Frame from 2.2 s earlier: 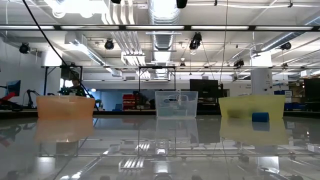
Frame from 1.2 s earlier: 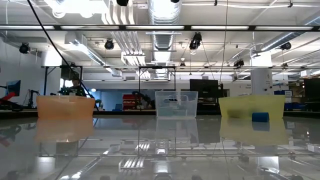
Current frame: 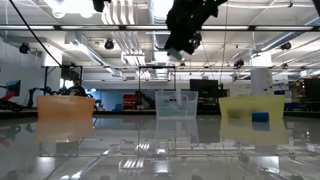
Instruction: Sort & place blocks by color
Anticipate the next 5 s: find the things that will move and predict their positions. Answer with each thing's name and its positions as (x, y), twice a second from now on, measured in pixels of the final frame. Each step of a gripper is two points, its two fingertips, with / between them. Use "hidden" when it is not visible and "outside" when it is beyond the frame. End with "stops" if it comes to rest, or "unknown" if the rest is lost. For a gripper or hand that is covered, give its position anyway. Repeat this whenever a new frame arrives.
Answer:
pale teal flat block: (174, 53) (178, 89) (172, 102) (174, 110) stops
robot's left gripper: outside outside outside outside outside outside outside outside outside (131, 1)/outside outside
robot's right gripper: (166, 51)/(167, 55) (168, 89)/(170, 91) (171, 105)/(173, 106) (168, 100)/(174, 103) (176, 51)/(185, 60) (215, 13)/(227, 27) (289, 41)/(302, 47) outside outside outside (262, 70)/(270, 75)

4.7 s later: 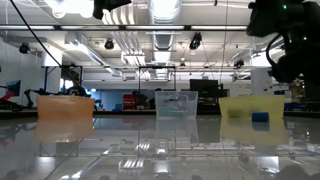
small green block: hidden hidden hidden hidden hidden hidden (133, 48) (86, 87) (64, 94) (58, 105) (59, 111)
robot's left gripper: (131, 1)/outside outside outside (155, 7)/outside (163, 6)/outside outside (132, 52)/(136, 45) (82, 88)/(89, 86) (61, 91)/(67, 91) (52, 99)/(60, 100) (56, 94)/(68, 94)
robot's right gripper: outside (213, 39)/(218, 47) outside outside outside outside/(162, 3) (177, 2)/(178, 19) (179, 6)/(180, 23) (178, 6)/(180, 23) (178, 7)/(180, 23) (183, 21)/(189, 37)

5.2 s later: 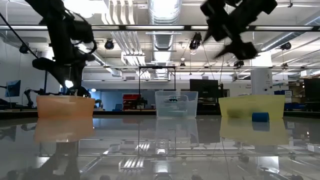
blue cylinder block: (261, 117) (261, 117) (261, 117) (260, 117) (258, 117) (256, 117) (256, 117) (258, 115) (256, 99) (244, 56) (239, 65)
robot's left gripper: (65, 87)/(76, 85) (92, 66)/(102, 59) (94, 70)/(103, 64) (94, 71)/(104, 65) (94, 71)/(104, 65) (95, 70)/(104, 65) (96, 69)/(106, 64) (96, 69)/(106, 64) (98, 69)/(107, 63) (106, 58)/(114, 50) (111, 40)/(117, 30)
robot's right gripper: (202, 47)/(213, 60) (256, 90)/(272, 92) (254, 112)/(270, 112) (254, 120)/(271, 119) (253, 122)/(267, 122) (246, 113)/(259, 114) (246, 108)/(261, 110) (248, 121)/(264, 122) (247, 105)/(256, 107) (235, 49)/(242, 52) (237, 68)/(243, 70)

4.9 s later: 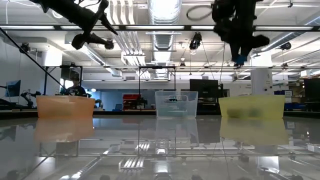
blue cylinder block: (239, 60) (239, 86) (239, 106) (238, 113) stops
robot's left gripper: (110, 44)/(117, 35) (113, 23)/(117, 12) (115, 21)/(118, 9) (117, 23)/(120, 12) (119, 28)/(124, 17) stops
robot's right gripper: (235, 61)/(241, 63) (235, 92)/(240, 93) (234, 99)/(241, 99) (229, 72)/(237, 76) (236, 30)/(243, 37) (281, 10)/(286, 21) outside/(318, 24) outside outside outside outside

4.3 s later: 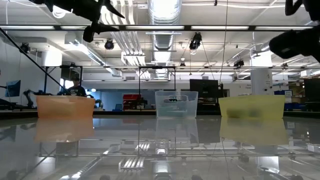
green arch block: hidden hidden hidden hidden hidden (197, 8) hidden hidden (164, 1) stops
robot's left gripper: (119, 29)/(124, 18) (119, 30)/(124, 19) (119, 30)/(124, 19) (119, 29)/(124, 18) (119, 29)/(124, 18) (120, 27)/(124, 16) (123, 12)/outside (126, 4)/outside outside outside outside
robot's right gripper: outside outside outside outside (294, 74)/(280, 76) (208, 21)/(207, 28) outside outside outside outside/(158, 3) outside/(158, 4)

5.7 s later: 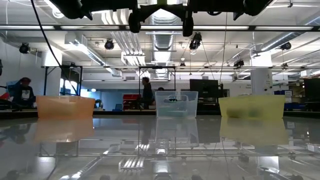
green arch block: (163, 1) (163, 2) (146, 19) (118, 40) (92, 50) (77, 59) (72, 72) (69, 91) (72, 96) (73, 99) (72, 105)
robot's left gripper: (163, 3)/outside outside (156, 5)/outside (107, 60)/(112, 56) (93, 62)/(98, 59) (78, 59)/(83, 60) (71, 67)/(76, 68) (71, 90)/(76, 92) (74, 93)/(79, 95) (75, 93)/(81, 95) (73, 91)/(81, 94)
robot's right gripper: outside/(158, 4) outside/(158, 6) (163, 1)/(165, 17) (183, 32)/(189, 44) (183, 32)/(189, 44) (183, 32)/(189, 45) (183, 32)/(189, 45) (183, 32)/(189, 45) (183, 32)/(189, 44) (184, 29)/(189, 42) (186, 21)/(192, 36)

